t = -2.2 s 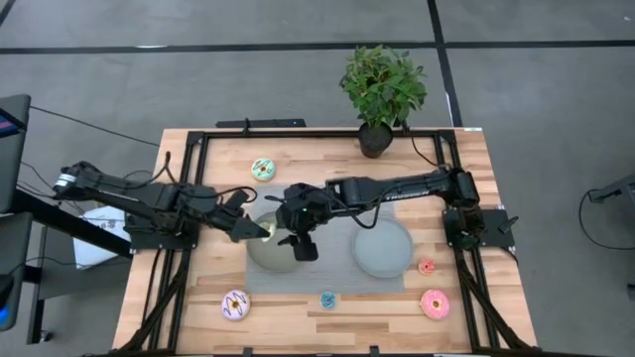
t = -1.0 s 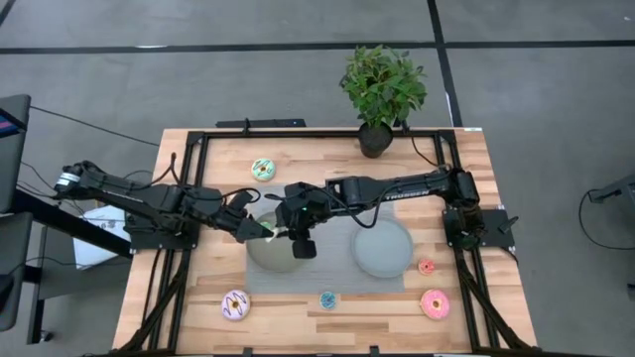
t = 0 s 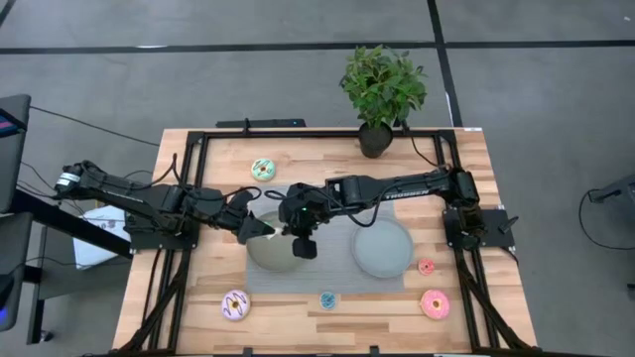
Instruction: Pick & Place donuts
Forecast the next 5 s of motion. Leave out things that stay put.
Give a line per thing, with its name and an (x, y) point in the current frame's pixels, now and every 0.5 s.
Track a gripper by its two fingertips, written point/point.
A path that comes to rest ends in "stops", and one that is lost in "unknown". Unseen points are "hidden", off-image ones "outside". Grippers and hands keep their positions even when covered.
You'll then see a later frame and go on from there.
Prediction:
small white donut with chocolate drizzle: (275, 233) (291, 245) (296, 257) (299, 260) (298, 259) (296, 258) (296, 257) (296, 257) (296, 257) (292, 252) (287, 247)
robot's left gripper: (274, 230)/(274, 230) (274, 232)/(274, 233) (281, 239)/(280, 239) (280, 235)/(280, 236) (285, 231)/(285, 236) (282, 243)/(280, 252) (290, 251)/(289, 258) (290, 247)/(289, 253) (292, 252)/(291, 258) (293, 251)/(293, 255) (292, 250)/(292, 250)
robot's right gripper: (284, 233)/(284, 233) (298, 245)/(298, 245) (302, 255)/(302, 255) (307, 256)/(307, 256) (303, 253)/(303, 253) (303, 253)/(303, 253) (303, 254)/(303, 254) (303, 254)/(303, 254) (303, 254)/(303, 254) (303, 254)/(303, 254) (301, 250)/(301, 250)

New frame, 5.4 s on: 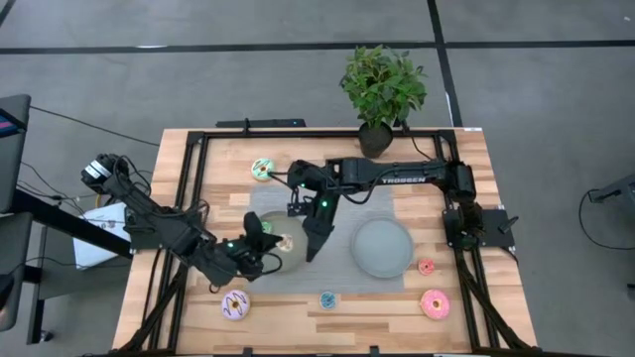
small white donut with chocolate drizzle: (284, 242) (279, 248) (281, 258) (283, 256) (285, 254) (284, 255) stops
robot's left gripper: (282, 239)/(282, 239) (277, 243)/(277, 244) (280, 256)/(280, 256) (282, 249)/(282, 249) (284, 244)/(283, 249) (284, 251)/(282, 259) (266, 260)/(266, 268) (256, 254)/(257, 263) (243, 232)/(246, 240) (237, 231)/(238, 239) (233, 218)/(233, 226)
robot's right gripper: (309, 260)/(310, 259) (308, 262)/(309, 261) (309, 268)/(310, 265) (308, 267)/(308, 265) (308, 267)/(308, 264) (308, 267)/(308, 264) (312, 269)/(312, 266) (351, 284)/(349, 277) (343, 298)/(339, 290) (317, 298)/(315, 289) (330, 301)/(332, 293)

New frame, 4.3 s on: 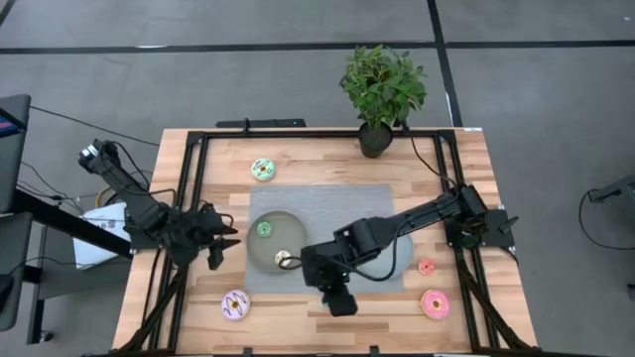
small blue donut: (327, 299) hidden hidden hidden hidden hidden hidden hidden (276, 247) hidden hidden
robot's left gripper: (239, 232)/(241, 240) (234, 223)/(233, 231) (234, 218)/(233, 226) (235, 219)/(234, 227) (235, 218)/(234, 226) (235, 218)/(234, 226) (236, 226)/(235, 234) (244, 225)/(246, 230) (253, 225)/(255, 229) (252, 212)/(254, 219) (244, 201)/(246, 208)
robot's right gripper: (324, 300)/(322, 292) (326, 301)/(327, 293) (329, 301)/(331, 294) (328, 301)/(330, 293) (329, 302)/(331, 296) (321, 303)/(322, 299) (299, 274)/(300, 270) (285, 249)/(286, 246) (278, 242)/(280, 239) (295, 239)/(296, 236) (295, 240)/(296, 237)

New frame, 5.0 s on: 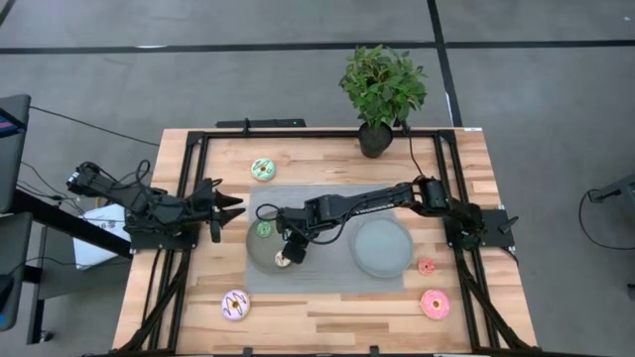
robot's left gripper: (244, 201)/(246, 208) (244, 202)/(246, 208) (244, 202)/(246, 208) (244, 202)/(246, 208) (244, 202)/(246, 208) (246, 211)/(246, 218) (264, 232)/(264, 240) (273, 230)/(274, 238) (275, 229)/(278, 235) stops
robot's right gripper: (295, 240)/(296, 237) (298, 240)/(299, 237) (296, 243)/(297, 240) (294, 244)/(296, 239) (296, 242)/(300, 235) (296, 240)/(298, 236) (291, 239)/(293, 235) (289, 239)/(291, 235) (287, 239)/(289, 235) (282, 242)/(284, 238) (291, 242)/(293, 238)

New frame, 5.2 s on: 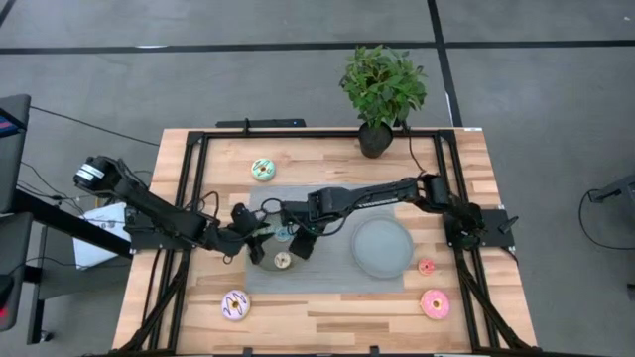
robot's left gripper: (272, 226)/(275, 232) (244, 206)/(248, 212) (233, 197)/(236, 202) (233, 196)/(236, 201) (233, 195)/(236, 200) (233, 195)/(236, 200) (233, 195)/(236, 200) (233, 195)/(236, 200) (233, 195)/(236, 200) (233, 195)/(236, 200) (239, 207)/(240, 213)
robot's right gripper: (304, 239)/(306, 235) (357, 236)/(360, 231) (415, 255)/(419, 251) (434, 270)/(438, 267) (429, 264)/(435, 260) (425, 265)/(435, 259) (421, 267)/(434, 259) (421, 267)/(435, 260) (423, 270)/(433, 265) (424, 279)/(432, 273) (380, 279)/(386, 273)

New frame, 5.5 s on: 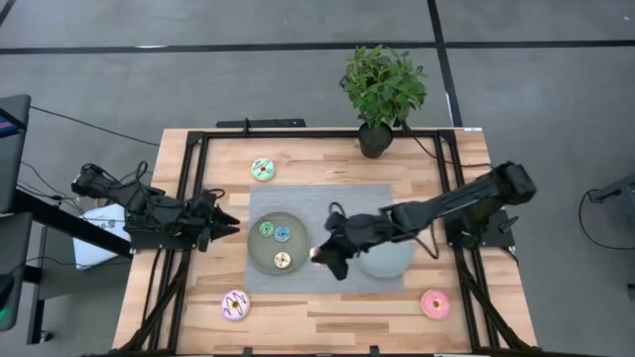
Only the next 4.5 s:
small pink donut: (316, 252) (289, 247) (273, 240) (271, 240) (271, 240) (272, 241) (271, 241) (270, 242) (269, 243) (266, 247)
robot's left gripper: (241, 223)/(240, 229) (243, 226)/(243, 231) (253, 227)/(254, 230) (265, 232)/(265, 236) (269, 231)/(271, 234) (270, 231)/(271, 234) (273, 237)/(274, 239) (273, 238)/(274, 239) (270, 238)/(270, 238) (263, 238)/(263, 239)
robot's right gripper: (313, 259)/(315, 253) (280, 252)/(282, 246) (268, 245)/(270, 238) (267, 246)/(269, 239) (268, 247)/(270, 240) (267, 247)/(269, 240) (267, 246)/(269, 239) (269, 246)/(271, 240) (279, 252)/(283, 239) (290, 258)/(294, 244)

